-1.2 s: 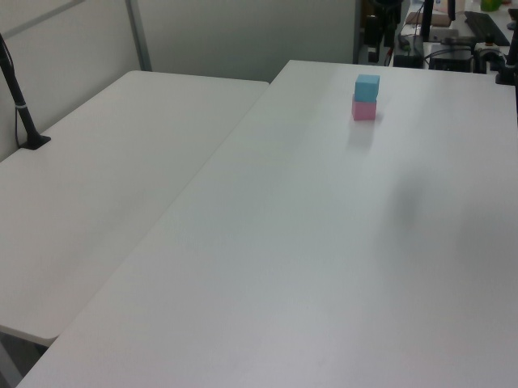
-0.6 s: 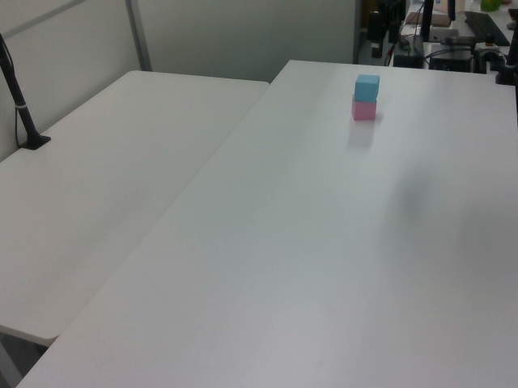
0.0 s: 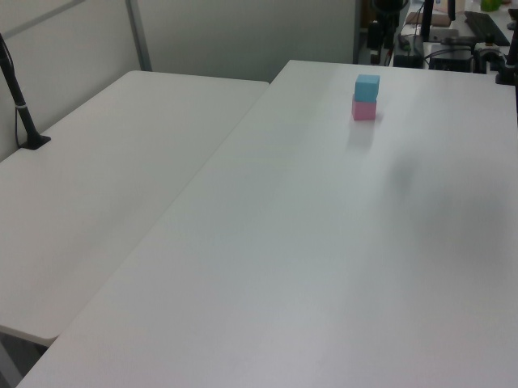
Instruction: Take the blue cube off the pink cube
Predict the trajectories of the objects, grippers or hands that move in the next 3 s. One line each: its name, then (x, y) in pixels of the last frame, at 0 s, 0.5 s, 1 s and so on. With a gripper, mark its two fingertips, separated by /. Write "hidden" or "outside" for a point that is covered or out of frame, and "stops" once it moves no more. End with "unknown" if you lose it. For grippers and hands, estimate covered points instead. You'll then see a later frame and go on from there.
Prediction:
blue cube: (367, 88) (367, 88) (367, 88) (367, 89) (357, 77) (332, 118) (333, 137)
gripper: (388, 50)/(376, 64) (390, 64)/(381, 79) (382, 71)/(372, 87) (375, 79)/(367, 94) (362, 73)/(356, 82) (337, 113)/(332, 123) (337, 121)/(329, 136)

